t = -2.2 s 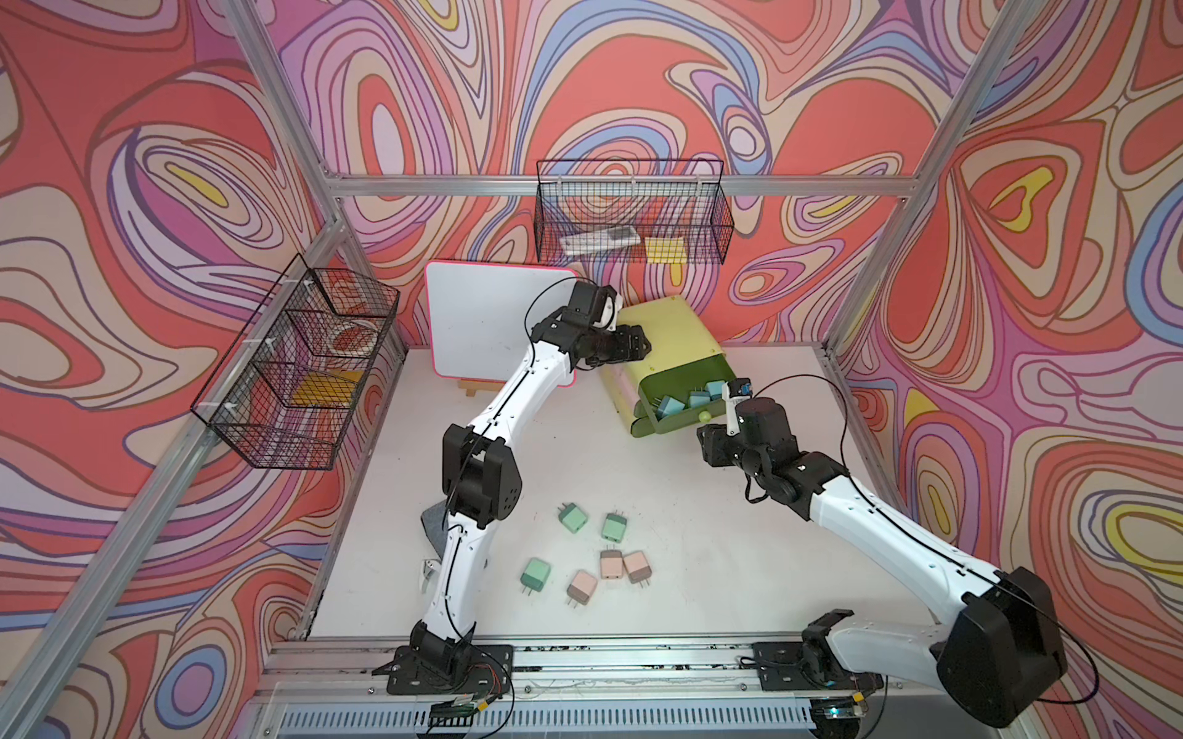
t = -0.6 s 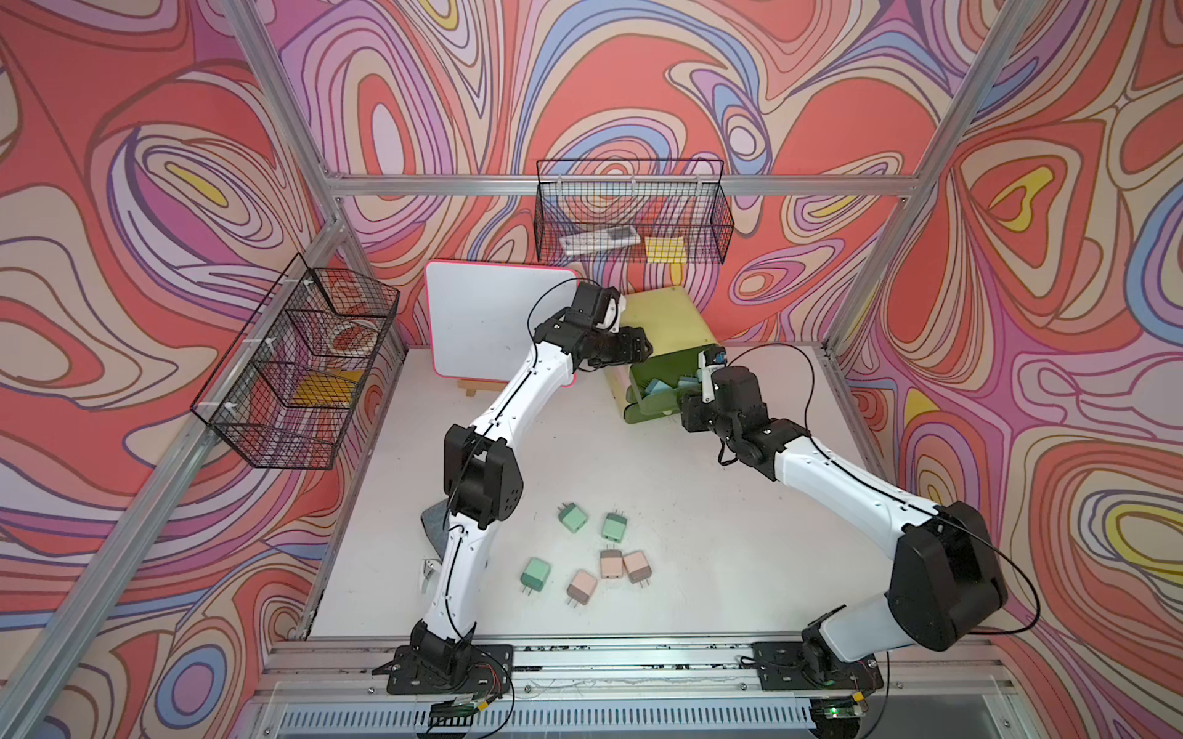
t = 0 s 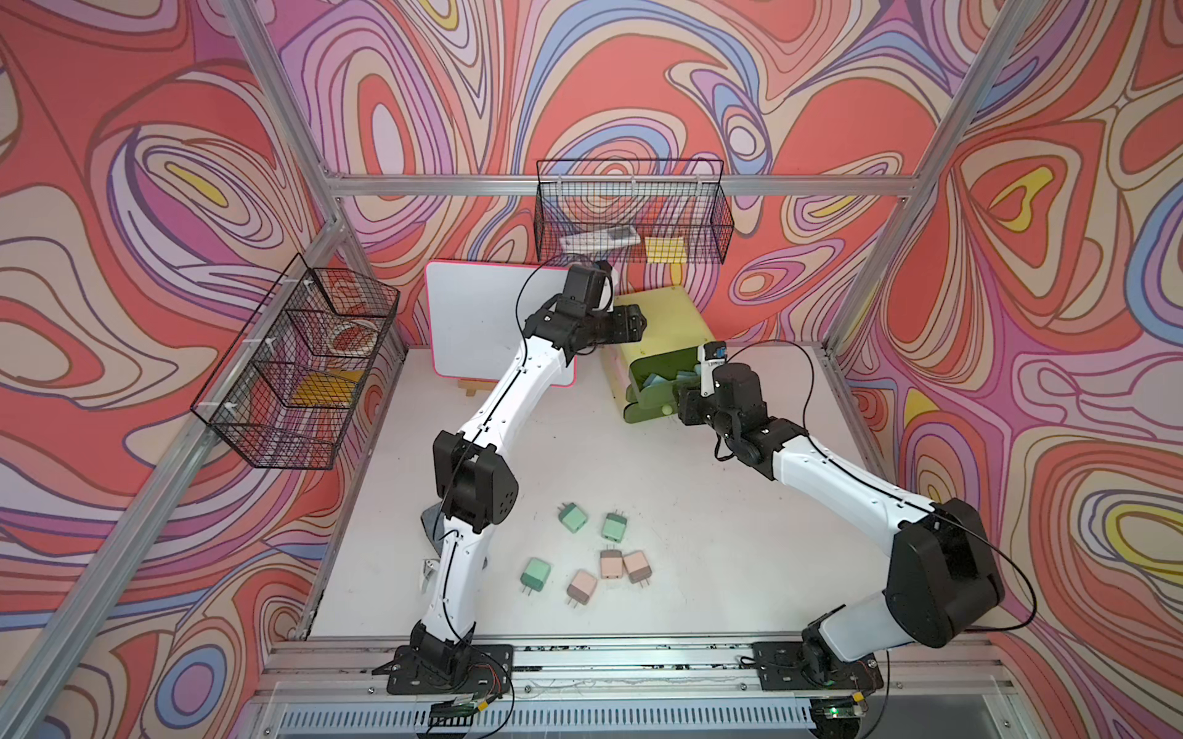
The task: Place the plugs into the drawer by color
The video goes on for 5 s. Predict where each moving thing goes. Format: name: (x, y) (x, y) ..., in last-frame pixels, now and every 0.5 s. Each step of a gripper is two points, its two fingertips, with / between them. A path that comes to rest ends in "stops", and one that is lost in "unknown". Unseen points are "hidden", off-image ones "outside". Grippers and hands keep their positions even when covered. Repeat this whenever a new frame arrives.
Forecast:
robot's right gripper: (676, 389)/(699, 387) (674, 389)/(697, 387) (670, 389)/(693, 388) (667, 382)/(689, 381) (661, 369)/(682, 369) (655, 365)/(676, 365) (674, 381)/(688, 388) (675, 390)/(680, 399) (671, 382)/(674, 390) stops

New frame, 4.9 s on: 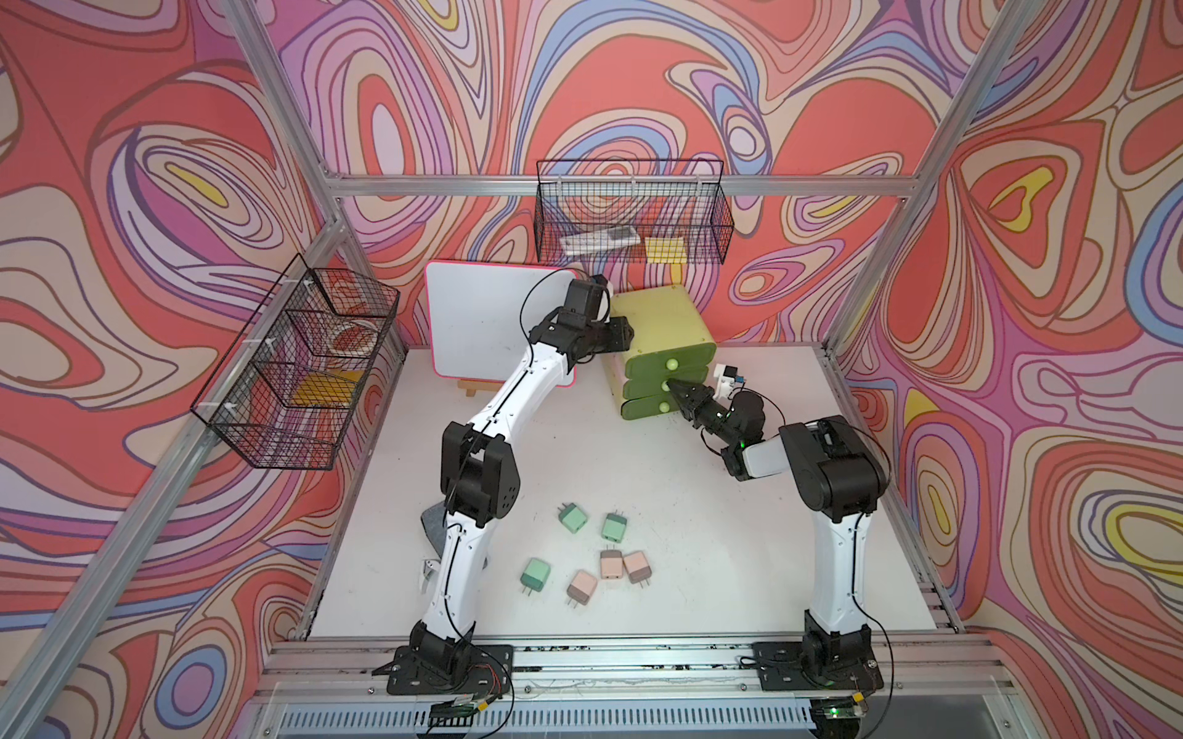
green drawer with blue plugs: (665, 358) (665, 358) (665, 357) (665, 357) (667, 360) (671, 368) (674, 379) (677, 384) (677, 384) (672, 379) (667, 365)
robot's right gripper: (669, 382)/(670, 387) (675, 385)/(675, 387) (669, 378)/(671, 386) (661, 381)/(663, 389) (661, 382)/(663, 387) (667, 395)/(670, 401) (670, 412)/(674, 417) (673, 422)/(679, 429) (680, 417)/(694, 424) (673, 393)/(687, 397) (664, 377)/(679, 379)

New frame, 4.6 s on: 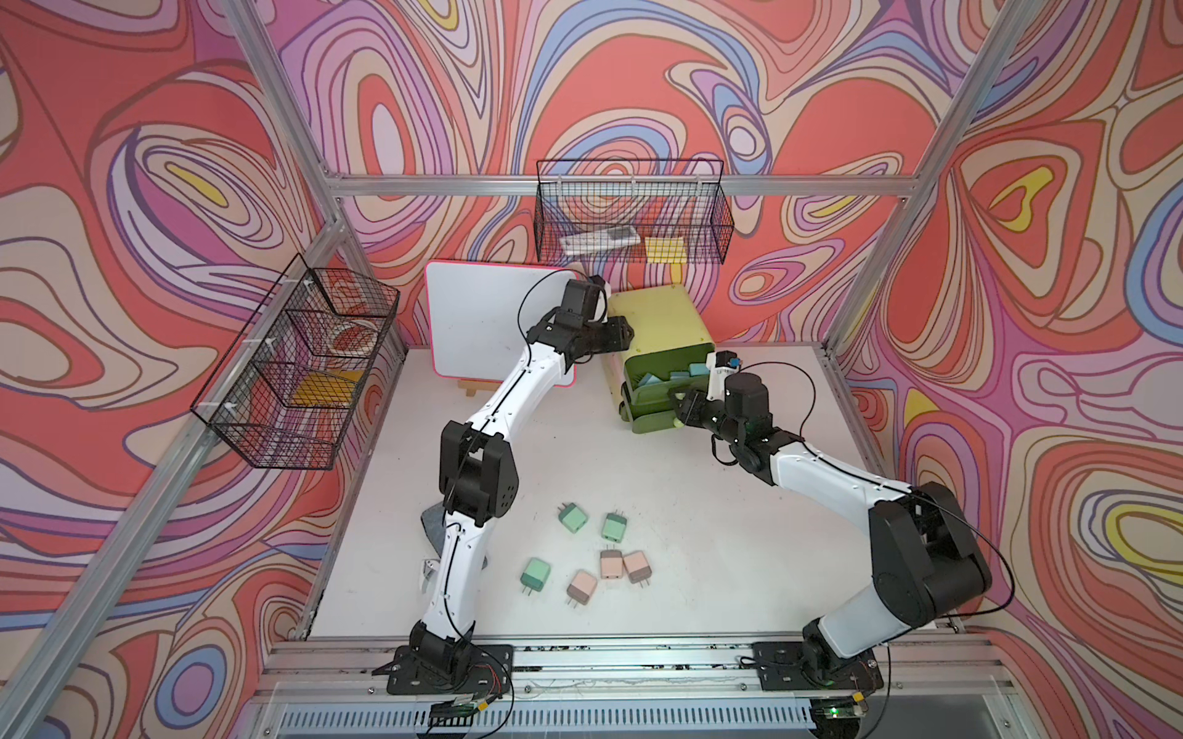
robot's right gripper: (671, 392)/(685, 395) (661, 371)/(675, 373) (649, 368)/(669, 369) (664, 400)/(679, 371) (669, 418)/(673, 383) (670, 432)/(672, 397) (675, 449)/(676, 413) (677, 450)/(680, 413) (677, 445)/(682, 409) (633, 467)/(659, 447) (624, 502)/(657, 495)

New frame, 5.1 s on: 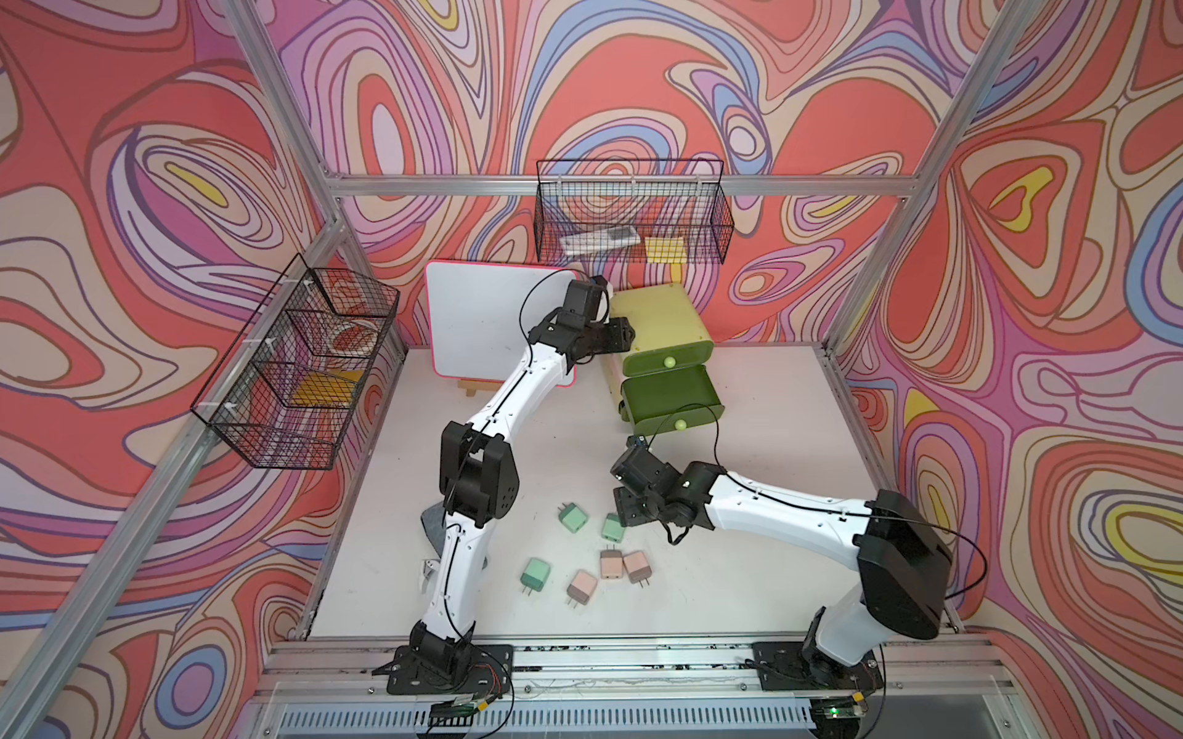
green plug: (614, 527) (614, 527) hidden hidden hidden hidden hidden hidden (669, 408) stops
robot's right gripper: (619, 505)/(652, 497) (598, 524)/(638, 508) (615, 530)/(640, 520) (621, 519)/(641, 511) (643, 400)/(664, 396) (638, 405)/(656, 400) (633, 406)/(653, 401) (632, 403)/(654, 397) (584, 476)/(604, 463) (565, 516)/(587, 497) (564, 519)/(581, 504)

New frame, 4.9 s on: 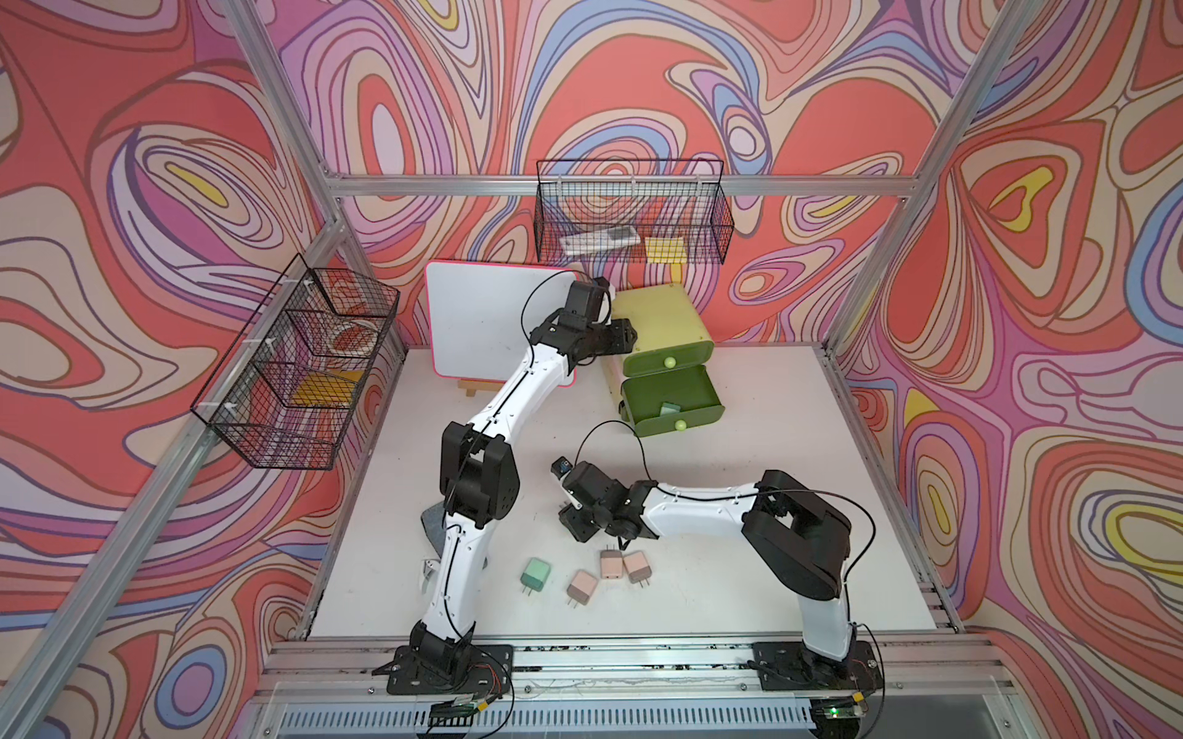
robot's right gripper: (563, 520)/(582, 503) (568, 516)/(584, 503) (620, 429)/(640, 423) (652, 398)/(672, 395) (657, 397)/(677, 395) (656, 393)/(676, 390) (659, 392)/(678, 389) (683, 388)/(703, 385) (682, 386)/(706, 383) (601, 499)/(620, 482) (545, 577)/(562, 542)

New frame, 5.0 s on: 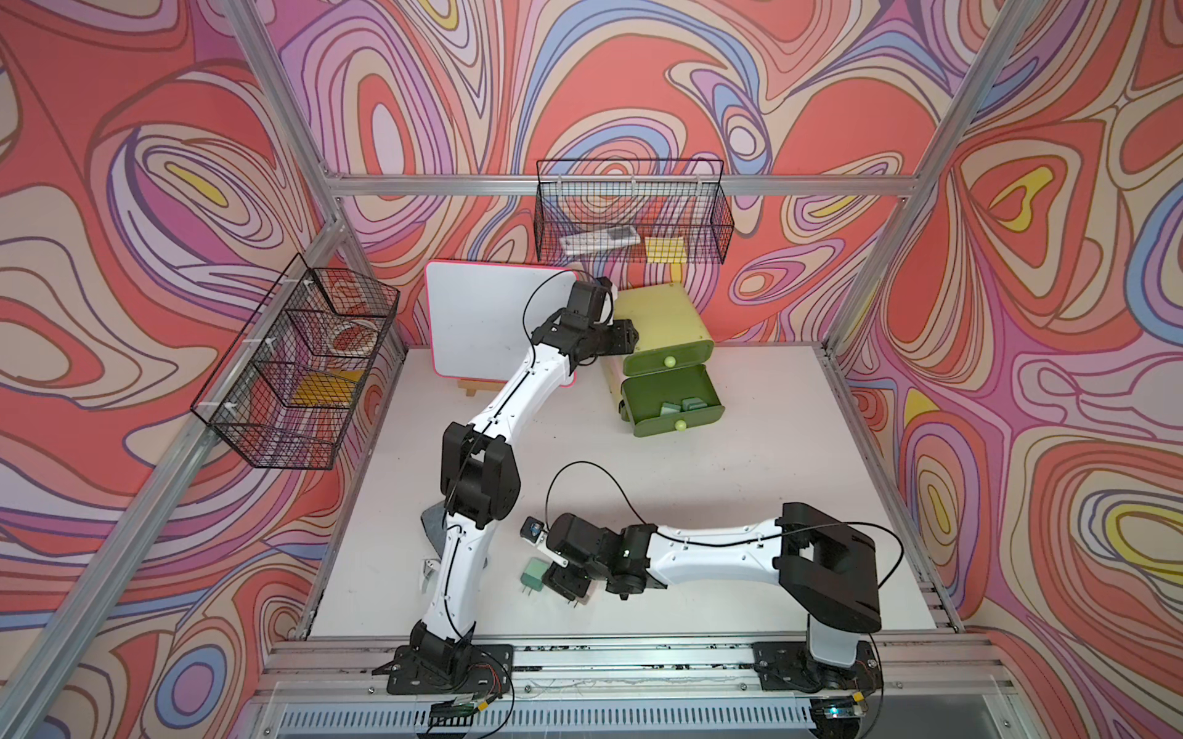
green plug: (534, 575) (534, 575) (550, 563) (579, 533) (586, 526) hidden hidden hidden hidden hidden hidden
robot's right gripper: (545, 577)/(562, 542) (523, 583)/(543, 535) (538, 576)/(558, 532) (578, 535)/(604, 497) (577, 491)/(612, 476) (569, 525)/(605, 515) (577, 528)/(599, 520) (582, 525)/(601, 518) (643, 424)/(663, 420) (645, 401)/(663, 395) (638, 396)/(656, 391)

